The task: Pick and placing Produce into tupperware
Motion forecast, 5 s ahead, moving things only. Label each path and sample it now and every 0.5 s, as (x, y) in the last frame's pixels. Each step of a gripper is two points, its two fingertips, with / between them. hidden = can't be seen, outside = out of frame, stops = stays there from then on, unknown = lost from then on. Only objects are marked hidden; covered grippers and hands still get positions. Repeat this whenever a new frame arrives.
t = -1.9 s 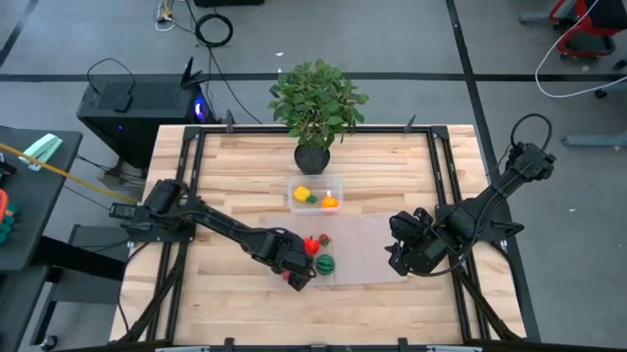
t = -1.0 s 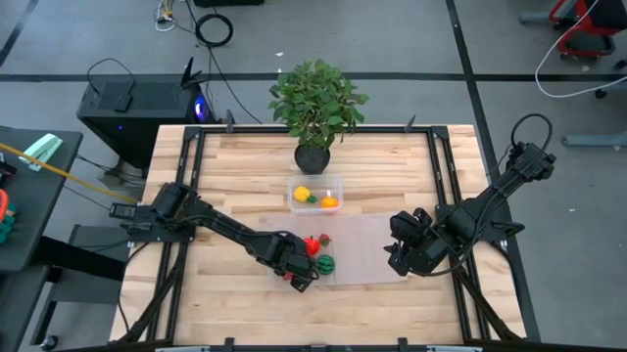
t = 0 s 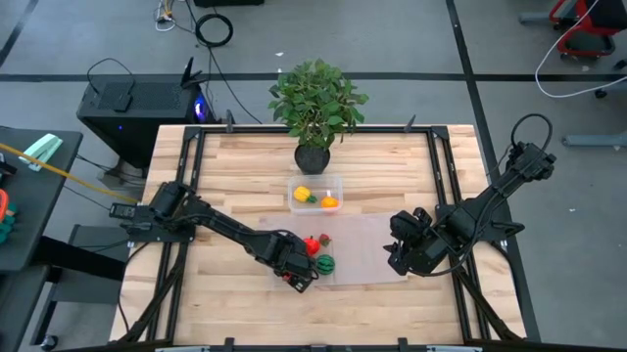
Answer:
pink toy fruit: (291, 270) hidden (312, 210) hidden hidden hidden hidden hidden hidden hidden (311, 203)
robot's left gripper: (286, 268)/(297, 279) (299, 254)/(310, 263) (308, 219)/(319, 228) (307, 192)/(316, 203) (301, 193)/(305, 208) (302, 189)/(305, 204) stops

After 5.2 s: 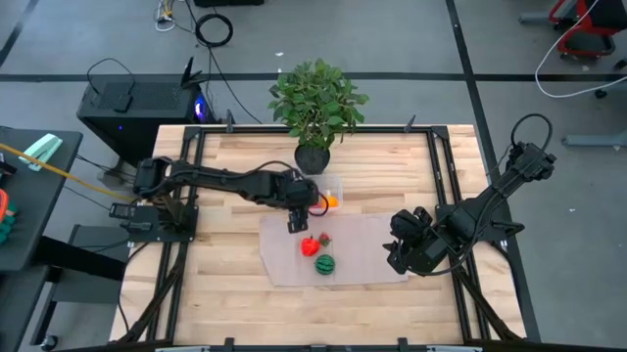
robot's left gripper: (304, 196)/(307, 212) (313, 220)/(314, 237) (309, 244)/(309, 262) (297, 252)/(299, 269) (276, 256)/(277, 273) (268, 251)/(269, 268) stops
robot's right gripper: (384, 246)/(391, 234) (384, 246)/(391, 234) (380, 267)/(386, 254) (367, 290)/(371, 275) (343, 293)/(343, 271) (330, 282)/(331, 258) (328, 277)/(328, 252) (328, 280)/(327, 253) (325, 280)/(324, 253) stops

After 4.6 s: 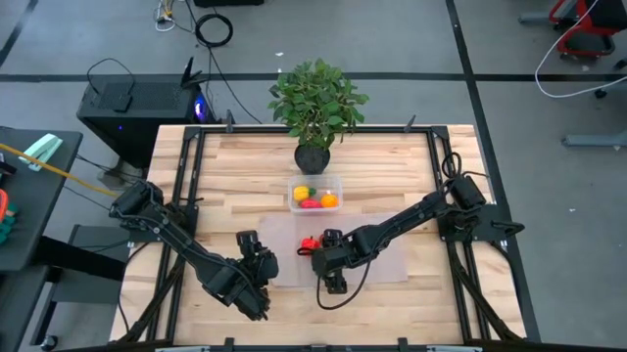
robot's right gripper: (323, 278)/(323, 254) (323, 276)/(322, 256) (322, 273)/(321, 254) (308, 257)/(306, 236) (309, 211)/(314, 192) (316, 183)/(331, 171) (321, 189)/(338, 181) (316, 190)/(333, 182) (313, 192)/(332, 183) (312, 196)/(331, 187) (318, 237)/(331, 218)

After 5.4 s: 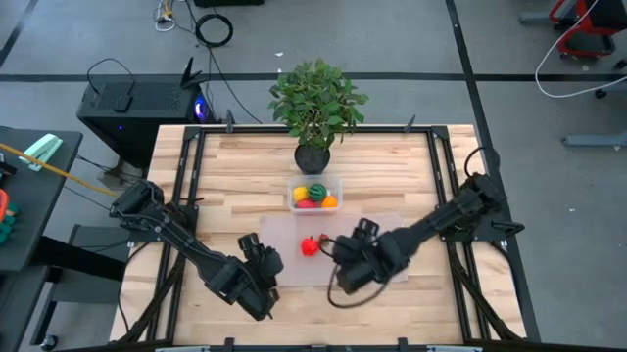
robot's left gripper: (273, 252)/(278, 268) (298, 254)/(309, 266) (319, 257)/(331, 267) (325, 261)/(334, 270) (303, 255)/(314, 262) (295, 255)/(306, 261) (296, 243)/(310, 250) (301, 241)/(321, 253) (296, 243)/(318, 255) (295, 250)/(316, 262) (304, 240)/(324, 253)
robot's right gripper: (340, 261)/(348, 240) (389, 288)/(398, 266) (436, 316)/(443, 293) (442, 315)/(450, 293) (411, 318)/(414, 294) (396, 295)/(400, 273) (404, 273)/(408, 254) stops

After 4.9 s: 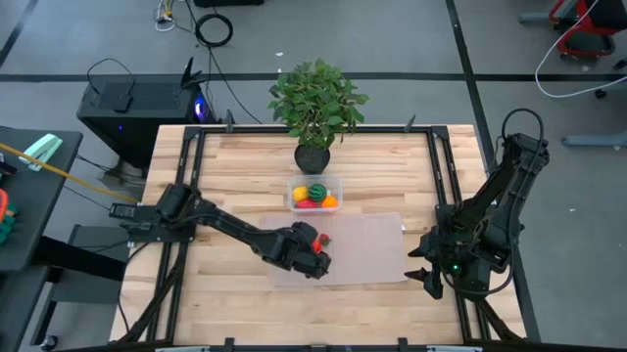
red toy pepper: (312, 246) (312, 246) (312, 246) (312, 246) (317, 244) (330, 231) (328, 214) hidden (309, 184) (309, 183) (307, 178)
robot's left gripper: (303, 242)/(324, 256) (305, 237)/(326, 250) (304, 243)/(324, 257) (305, 244)/(322, 256) (307, 246)/(321, 256) (323, 229)/(337, 242) (301, 198)/(317, 209) (294, 189)/(313, 194) (300, 184)/(318, 189) (298, 183)/(317, 184) (296, 177)/(315, 179)

